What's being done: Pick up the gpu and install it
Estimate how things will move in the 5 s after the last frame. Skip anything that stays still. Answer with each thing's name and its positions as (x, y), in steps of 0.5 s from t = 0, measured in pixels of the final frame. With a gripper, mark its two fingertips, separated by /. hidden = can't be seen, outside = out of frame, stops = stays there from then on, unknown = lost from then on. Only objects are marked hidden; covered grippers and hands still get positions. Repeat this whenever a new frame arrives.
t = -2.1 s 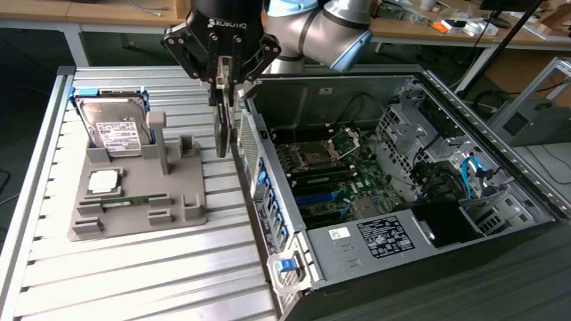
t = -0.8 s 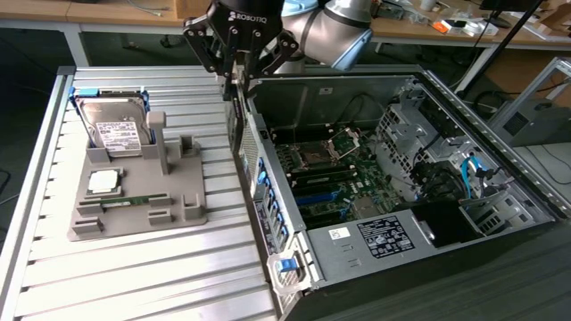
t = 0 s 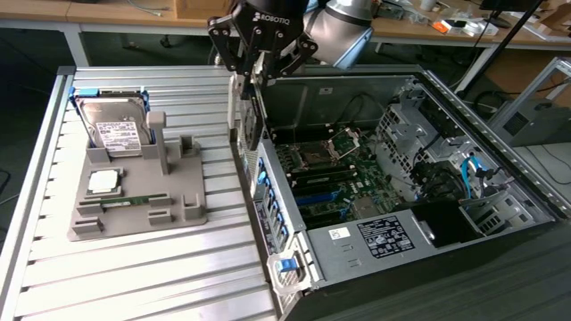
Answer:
graphics card: (253, 106) (262, 107) (272, 107) (283, 107) (294, 108) (306, 109) (317, 111) (329, 112) (343, 112) (354, 112) (365, 112)
gripper: (256, 96)/(244, 95) (265, 95)/(254, 94) (275, 95)/(264, 93) (288, 94)/(278, 92) (299, 95)/(289, 93) (313, 96)/(303, 94) (325, 98)/(316, 96) (337, 101)/(328, 98) (350, 105)/(341, 103) (361, 107)/(353, 105) (374, 107)/(366, 105)

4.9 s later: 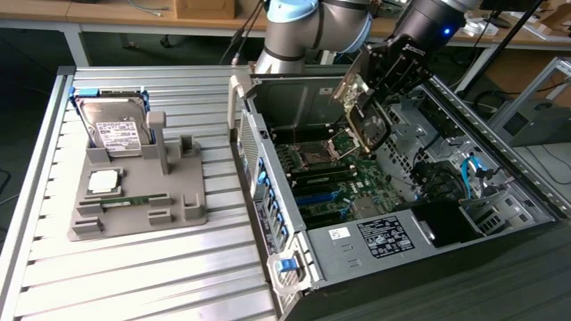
graphics card: (363, 112) (371, 112) (376, 112) (379, 112) (385, 112) (390, 112) (393, 113) (393, 113) (391, 115) (389, 116) (387, 119)
gripper: (371, 107)/(363, 105) (382, 107)/(375, 105) (384, 107)/(376, 105) (387, 108)/(380, 106) (392, 108)/(385, 107) (398, 108)/(390, 108) (401, 108)/(393, 108) (401, 108)/(393, 108) (398, 111)/(390, 111) (395, 114)/(388, 114) (392, 116)/(384, 116)

